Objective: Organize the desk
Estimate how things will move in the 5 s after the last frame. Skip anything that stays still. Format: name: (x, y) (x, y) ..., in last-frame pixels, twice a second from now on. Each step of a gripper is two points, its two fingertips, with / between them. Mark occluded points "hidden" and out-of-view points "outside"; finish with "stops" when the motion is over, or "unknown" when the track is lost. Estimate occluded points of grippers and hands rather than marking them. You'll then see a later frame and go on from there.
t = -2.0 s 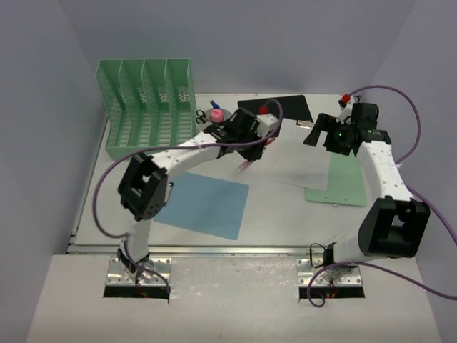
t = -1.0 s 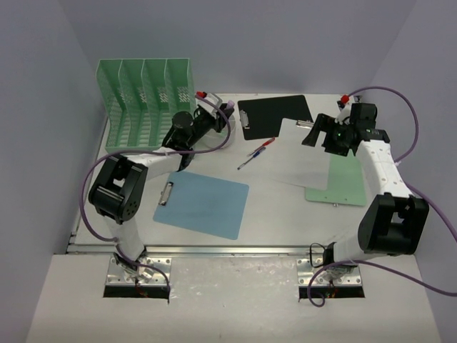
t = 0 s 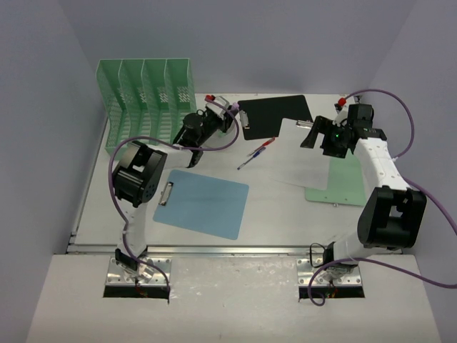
purple highlighter: (233, 109) (224, 128) (224, 129) hidden hidden hidden hidden hidden hidden hidden hidden
blue pen: (251, 159) (251, 159) (251, 159) (251, 159) (251, 159) (252, 159) (253, 161) (251, 161) (252, 149) (252, 146) (252, 144)
robot's left gripper: (234, 107)/(237, 109) (229, 102)/(239, 110) (242, 70)/(251, 81) (253, 136)/(257, 141) (244, 152)/(247, 157) (244, 160)/(247, 163) (248, 166)/(248, 166) (246, 164)/(246, 164) (248, 152)/(248, 152) (248, 152)/(248, 152) (236, 146)/(252, 159)
robot's right gripper: (302, 145)/(322, 152) (302, 145)/(321, 152) (301, 145)/(320, 152) (301, 145)/(320, 152) (300, 145)/(319, 152) (300, 145)/(318, 152) (296, 141)/(313, 152) (292, 129)/(303, 141) (264, 127)/(274, 138) (259, 135)/(263, 140) (258, 133)/(258, 134)

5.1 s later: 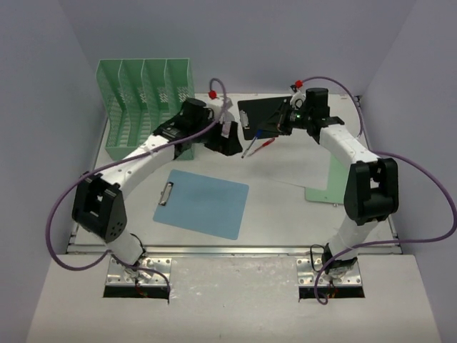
blue pen: (252, 143) (228, 121) (207, 120) (207, 124) (204, 125) (204, 125) (204, 125) (204, 125) (204, 125) (204, 125) hidden
red pen: (261, 146) (261, 146) (261, 146) (261, 146) (261, 146) (261, 146) (261, 146) (262, 146) (255, 151) (246, 150) (246, 134)
robot's left gripper: (222, 139)/(240, 148) (159, 105)/(182, 104) (158, 110)/(181, 109) (160, 113)/(182, 113) (160, 112)/(183, 113) (229, 98)/(239, 107) (265, 133)/(273, 141) (262, 136)/(269, 143) (264, 144)/(264, 144) (248, 143)/(248, 144) (250, 131)/(250, 131)
robot's right gripper: (259, 128)/(259, 128) (223, 105)/(224, 104) (202, 105)/(202, 104) (202, 114)/(203, 114) (201, 122)/(211, 113) (291, 92)/(305, 93) (305, 139)/(316, 144) (306, 140)/(318, 144) (305, 141)/(317, 145) (294, 135)/(303, 141) (256, 125)/(263, 132)

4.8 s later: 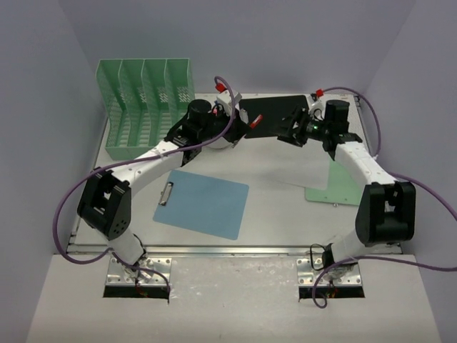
red pen: (247, 131) (245, 138) (244, 138) (234, 117) (199, 121) (200, 119) (203, 125) (206, 133) stops
robot's left gripper: (250, 127)/(250, 128) (250, 133)/(250, 133) (249, 135)/(249, 135) (163, 105)/(185, 109) (131, 112)/(159, 111) (130, 119)/(158, 118) (132, 123)/(159, 122) (134, 126)/(161, 125) (136, 142)/(161, 139) (145, 173)/(166, 172) (153, 189)/(169, 189)
robot's right gripper: (270, 130)/(277, 137) (256, 120)/(260, 124) (252, 124)/(252, 124) (245, 93)/(245, 93) (194, 105)/(194, 105) (197, 107)/(197, 107) (197, 115)/(197, 115) (194, 128)/(202, 115) (191, 108)/(205, 92) (225, 124)/(240, 109) (242, 144)/(257, 131)

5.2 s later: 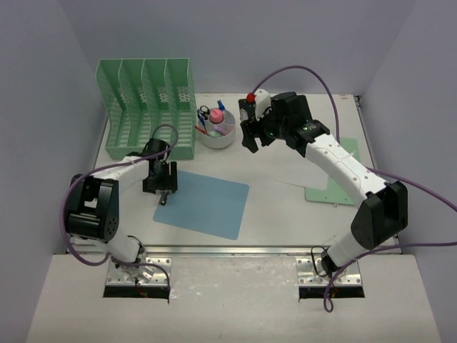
blue clipboard: (202, 204) (203, 204) (213, 206) (223, 197) (230, 201) (235, 200) (240, 192) (242, 182) (240, 184) (236, 184) (229, 180)
robot's left gripper: (156, 192)/(172, 192) (165, 192)/(172, 192) (174, 191)/(178, 192) (184, 172)/(188, 175) (197, 170)/(201, 174) (199, 169)/(205, 175) (164, 135)/(188, 146) (181, 148)/(190, 157) (189, 149)/(193, 161) (202, 156)/(205, 163) (203, 160)/(203, 160)
robot's right gripper: (243, 143)/(258, 131) (242, 144)/(257, 131) (241, 146)/(255, 134) (234, 165)/(244, 154) (218, 161)/(224, 156) (214, 167)/(214, 167) (236, 144)/(236, 144) (242, 140)/(242, 140) (240, 141)/(240, 141) (234, 147)/(234, 147) (235, 149)/(230, 147)

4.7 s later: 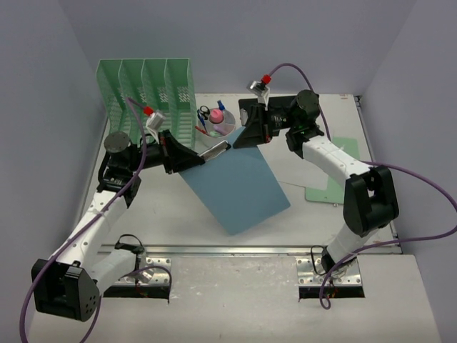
blue clipboard: (235, 182) (221, 173) (180, 134) (91, 73) (88, 89) (77, 96) (86, 88) (97, 81) (107, 95) (111, 102) (109, 103)
robot's left gripper: (204, 159)/(204, 159) (196, 157)/(196, 158) (154, 127)/(155, 128) (75, 67)/(76, 68) (78, 42)/(80, 42) (67, 57)/(68, 57) (71, 56)/(73, 56) (83, 56)/(84, 56) (95, 71)/(96, 71) (102, 85)/(104, 85) (84, 87)/(99, 83)
robot's right gripper: (233, 147)/(233, 147) (236, 146)/(231, 143) (248, 131)/(252, 121) (249, 133)/(253, 123) (249, 138)/(253, 128) (249, 140)/(253, 129) (248, 139)/(252, 129) (247, 139)/(251, 131) (247, 139)/(251, 132) (247, 142)/(251, 134) (249, 145)/(255, 136)

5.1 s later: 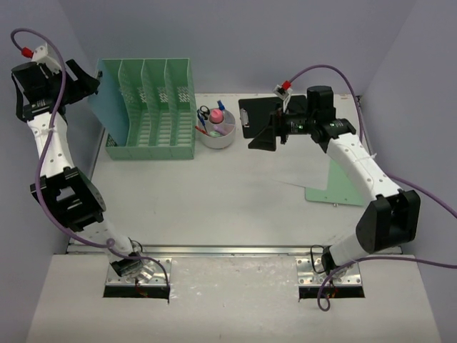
white clipboard: (303, 154) (303, 154) (303, 154) (303, 154) (303, 154) (303, 157) (300, 163) (297, 167) (292, 161) (275, 158) (267, 173)
robot's left gripper: (82, 87)/(98, 82) (77, 46)/(101, 50) (136, 76)/(155, 88) (146, 85)/(164, 97) (147, 89)/(165, 99) (148, 90)/(166, 100) (148, 90)/(166, 100) (150, 91)/(168, 101) (158, 97)/(176, 106) (191, 108)/(206, 119) (219, 121)/(233, 130)
robot's right gripper: (249, 145)/(256, 136) (269, 144)/(283, 133) (300, 126)/(316, 120) (297, 123)/(312, 113) (295, 129)/(309, 119) (301, 131)/(310, 125) (305, 137)/(312, 132) (309, 142)/(311, 139) (303, 125)/(305, 122) (280, 120)/(281, 115) (265, 134)/(265, 129)

